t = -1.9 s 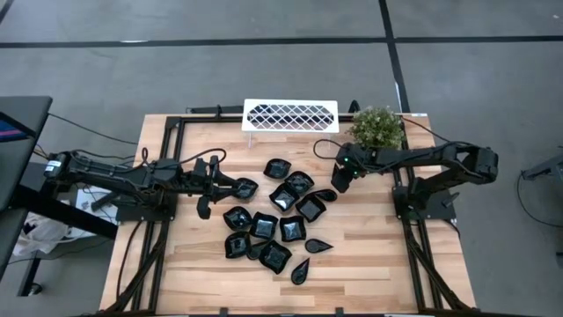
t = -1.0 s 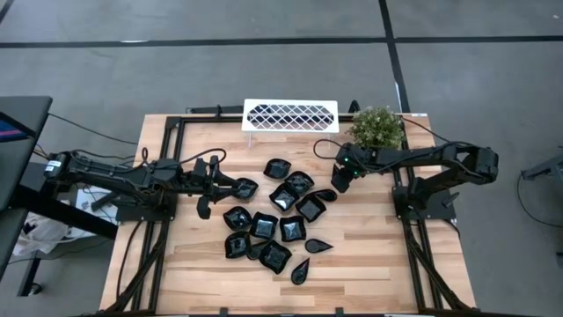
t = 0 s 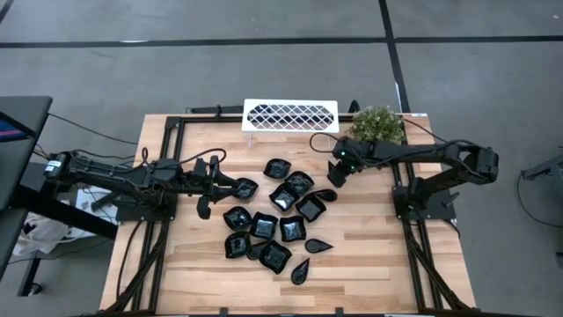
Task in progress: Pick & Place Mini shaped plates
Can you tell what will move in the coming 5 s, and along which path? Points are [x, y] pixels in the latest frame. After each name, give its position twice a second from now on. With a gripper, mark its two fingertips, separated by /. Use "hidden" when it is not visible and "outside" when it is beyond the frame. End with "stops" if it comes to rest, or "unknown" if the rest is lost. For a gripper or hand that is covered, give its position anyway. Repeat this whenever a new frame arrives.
black teardrop-shaped mini plate: [333, 172] [324, 163] [319, 122] [323, 112] stops
robot's right gripper: [335, 166]/[335, 166] [325, 154]/[325, 154] [324, 114]/[324, 114] [327, 106]/[327, 106] [328, 108]/[328, 108] [329, 108]/[329, 108] [329, 108]/[330, 107] [328, 108]/[331, 106] [331, 122]/[333, 119] [345, 213]/[344, 208] [330, 236]/[328, 233]

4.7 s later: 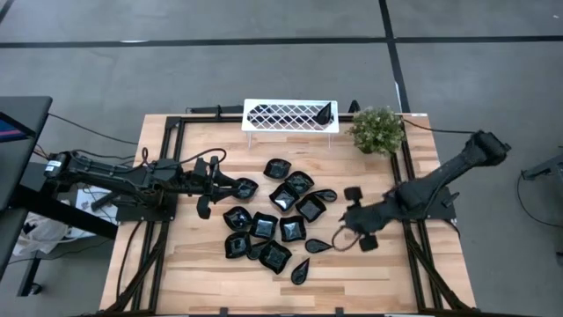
black teardrop-shaped mini plate: [325, 195] [325, 195] [325, 195] [325, 195] [325, 195] [325, 195] [325, 195] [326, 195] [328, 189] [327, 167] [324, 124]
robot's right gripper: [339, 227]/[337, 223] [325, 237]/[323, 233] [328, 229]/[327, 225] [332, 191]/[333, 187] [327, 186]/[328, 183] [328, 192]/[328, 188] [328, 190]/[328, 189] [331, 190]/[331, 190] [332, 183]/[332, 183] [331, 158]/[331, 158] [329, 116]/[330, 116]

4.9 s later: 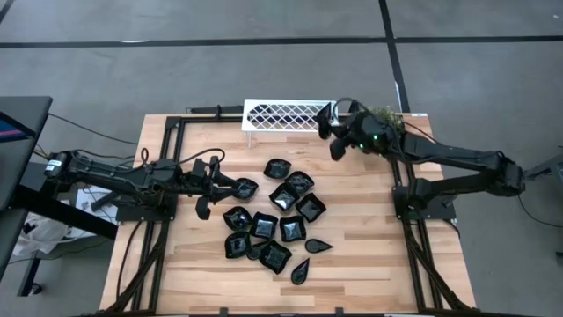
black teardrop-shaped mini plate: [324, 126] [323, 116] [325, 111] [327, 108] [326, 109] [324, 111] stops
robot's left gripper: [241, 184]/[239, 190] [241, 184]/[239, 190] [241, 184]/[239, 190] [240, 185]/[239, 191] [235, 181]/[234, 188] [230, 178]/[229, 185] stops
robot's right gripper: [329, 124]/[329, 123] [328, 112]/[329, 112] [331, 113]/[332, 113] [331, 113]/[332, 113] [333, 112]/[333, 112] [326, 117]/[327, 117] [329, 117]/[329, 117] [329, 117]/[330, 117] [327, 117]/[331, 117] [325, 117]/[330, 116] [318, 113]/[324, 111]

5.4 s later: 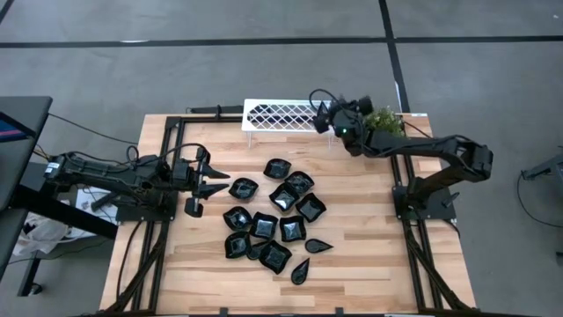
robot's right gripper: [333, 98]/[339, 96] [336, 97]/[342, 94] [309, 169]/[313, 163] [323, 258]/[322, 251] [321, 258]/[320, 251] [319, 255]/[319, 249] [322, 271]/[321, 264] [326, 254]/[326, 247] [326, 235]/[327, 229] [322, 226]/[324, 220] [326, 215]/[330, 209]

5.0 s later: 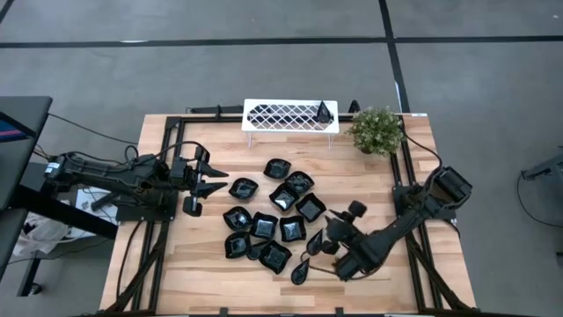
robot's right gripper: [326, 215]/[330, 209] [324, 233]/[329, 230] [322, 239]/[327, 236] [319, 240]/[326, 236] [316, 243]/[323, 238] stops

